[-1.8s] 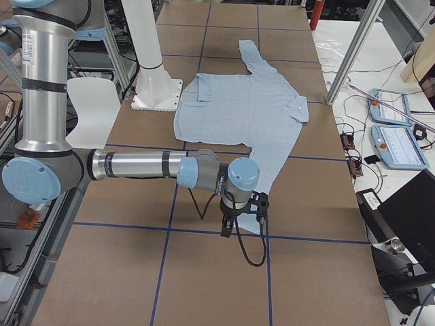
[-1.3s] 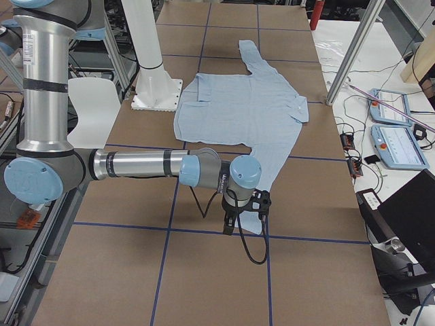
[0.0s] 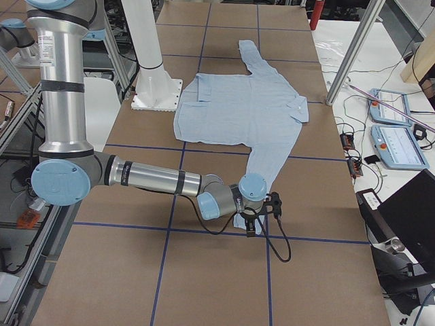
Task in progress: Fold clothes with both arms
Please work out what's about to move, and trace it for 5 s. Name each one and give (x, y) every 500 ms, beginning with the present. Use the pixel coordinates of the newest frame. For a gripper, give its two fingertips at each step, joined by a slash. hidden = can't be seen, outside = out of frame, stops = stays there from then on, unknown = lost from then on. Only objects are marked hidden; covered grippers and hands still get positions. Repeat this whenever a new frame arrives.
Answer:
light blue shirt: (245, 119) (245, 119) (245, 119) (245, 119) (245, 119) (245, 118) (246, 116) (245, 113) (243, 109) stops
robot's right gripper: (247, 210)/(249, 232) (243, 209)/(245, 230) (240, 215)/(242, 233) (241, 218)/(242, 233) (242, 222)/(243, 227) (246, 217)/(246, 217) (260, 181)/(260, 181) (274, 112)/(274, 112) (273, 74)/(273, 74) (269, 73)/(269, 73) (266, 80)/(266, 80)

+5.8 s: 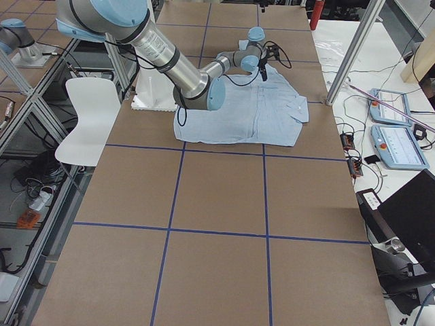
robot's left gripper: (265, 8)/(262, 13) (258, 25)/(256, 30) (252, 37)/(251, 41) (250, 40)/(249, 44) (248, 41)/(247, 44) (246, 41)/(246, 44) (246, 42)/(245, 44) (244, 40)/(244, 40) (252, 39)/(252, 39) (259, 43)/(259, 43) (262, 51)/(262, 51)
robot's right gripper: (261, 69)/(264, 81) (267, 74)/(270, 85) (272, 90)/(276, 103) (272, 95)/(276, 108) (272, 96)/(276, 108) (272, 96)/(276, 109) (271, 98)/(275, 111) (269, 100)/(274, 113) (264, 109)/(267, 123) (257, 123)/(260, 137) (252, 139)/(256, 153)

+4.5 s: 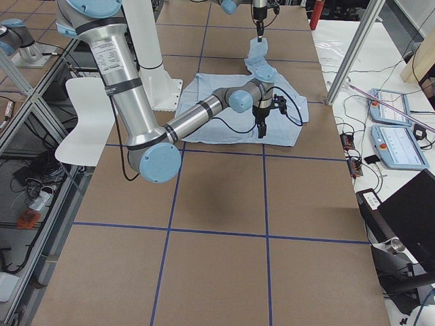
robot's left gripper: (259, 43)/(259, 43) (261, 51)/(262, 51) (265, 64)/(265, 64) (259, 71)/(259, 71) (261, 84)/(261, 84) (249, 104)/(249, 104) (248, 107)/(249, 109) (246, 96)/(248, 99) (235, 72)/(236, 75) (228, 56)/(227, 60) (227, 56)/(226, 60)
robot's right gripper: (257, 123)/(260, 137) (252, 139)/(256, 153) (248, 146)/(252, 161) (247, 147)/(250, 163) (246, 147)/(249, 163) (246, 145)/(249, 161) (246, 141)/(249, 157) (239, 127)/(240, 143) (219, 121)/(217, 136) (198, 128)/(196, 142) (187, 133)/(185, 146)

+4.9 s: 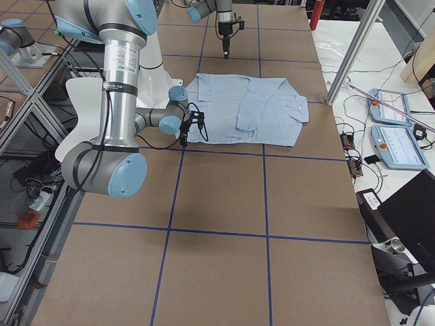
robot's left gripper: (227, 56)/(226, 60) (228, 56)/(226, 60) (228, 57)/(226, 61) (228, 57)/(227, 61) (225, 58)/(225, 63) (210, 66)/(211, 72) (207, 65)/(208, 71) (202, 69)/(203, 74) (198, 71)/(199, 76) stops
robot's right gripper: (188, 132)/(186, 146) (185, 133)/(183, 145) (184, 139)/(183, 142) (183, 141)/(183, 141) (184, 133)/(184, 133) (190, 128)/(190, 128) (192, 128)/(192, 128) (193, 129)/(193, 129) (195, 128)/(195, 128) stops

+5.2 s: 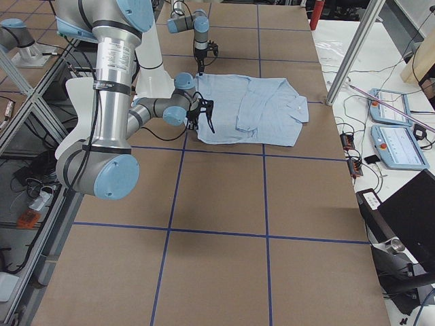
light blue shirt: (247, 110) (247, 110) (247, 110) (248, 110) (250, 110) (253, 109) (258, 108) (266, 107) (269, 108) stops
robot's left gripper: (199, 72)/(200, 76) (199, 73)/(200, 77) (199, 75)/(200, 78) (200, 76)/(200, 76) (205, 68)/(205, 68) (212, 64)/(212, 64) (228, 55)/(228, 55) (248, 56)/(248, 56) (266, 59)/(266, 59) (279, 66)/(279, 66) (281, 68)/(281, 68)
robot's right gripper: (196, 129)/(196, 129) (196, 129)/(196, 129) (196, 130)/(196, 130) (197, 130)/(197, 130) (202, 126)/(202, 126) (208, 121)/(208, 121) (232, 111)/(232, 111) (263, 109)/(263, 109) (277, 114)/(277, 114) (283, 119)/(283, 119) (287, 125)/(287, 125)

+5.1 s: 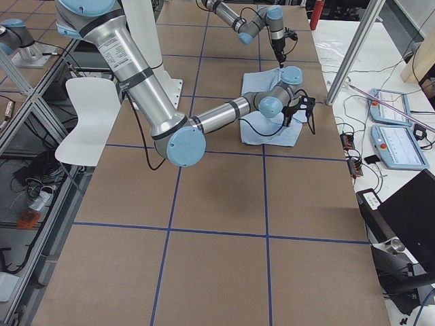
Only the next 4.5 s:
light blue shirt: (272, 109) (272, 110) (272, 111) (272, 111) (272, 111) (272, 111) (271, 111) (257, 115) (232, 122) (213, 127)
robot's left gripper: (281, 68)/(281, 68) (280, 66)/(283, 69) (279, 58)/(285, 62) (276, 53)/(282, 58) (276, 53)/(282, 58) (276, 53)/(282, 58) (275, 53)/(281, 58) (273, 51)/(278, 55) (270, 49)/(275, 53) (265, 52)/(270, 55)
robot's right gripper: (287, 126)/(287, 126) (289, 123)/(287, 131) (275, 120)/(272, 134) (251, 128)/(248, 142) (246, 134)/(244, 146) (246, 138)/(244, 147) (244, 139)/(244, 140) (227, 140)/(227, 140) (190, 134)/(190, 134) (155, 119)/(155, 121)

